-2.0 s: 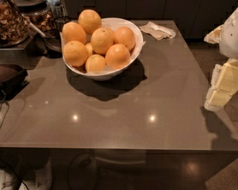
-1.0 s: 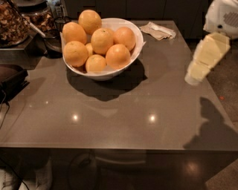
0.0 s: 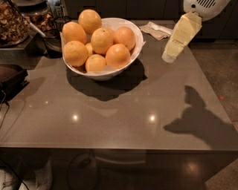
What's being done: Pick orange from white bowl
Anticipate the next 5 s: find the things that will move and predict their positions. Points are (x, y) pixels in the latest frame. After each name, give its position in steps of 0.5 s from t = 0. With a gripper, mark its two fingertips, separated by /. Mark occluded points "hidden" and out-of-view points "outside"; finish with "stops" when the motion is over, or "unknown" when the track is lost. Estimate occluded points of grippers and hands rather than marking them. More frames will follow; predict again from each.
robot gripper: (167, 60)/(175, 35) (150, 54)/(157, 30) (136, 49)/(143, 27) (128, 48)/(135, 27) (122, 48)/(128, 27) (115, 47)/(122, 27) (109, 46)/(115, 28) (108, 44)/(113, 27) (105, 44)/(110, 27) (101, 45)/(107, 28) (99, 46)/(105, 29)

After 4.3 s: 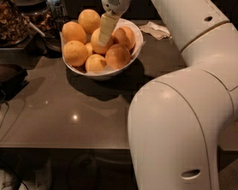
orange: (102, 41) (102, 41) (102, 41) (102, 41) (102, 41) (102, 41) (102, 41) (102, 41) (102, 40) (103, 36) (103, 35)
robot gripper: (102, 45)/(107, 28) (100, 46)/(106, 29) (98, 47)/(105, 30) (96, 48)/(104, 31) (97, 50)/(105, 32) (97, 52)/(105, 34) (99, 51)/(105, 36) (99, 50)/(105, 36) (100, 47)/(105, 35) (101, 44)/(106, 31) (102, 43)/(106, 30)

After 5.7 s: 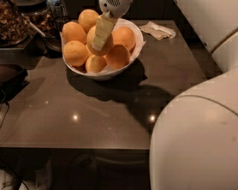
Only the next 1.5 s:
orange: (100, 40) (100, 40) (100, 40) (101, 50)
robot gripper: (97, 49)/(102, 35) (96, 49)/(102, 35) (96, 49)/(102, 35) (96, 59)/(103, 43)

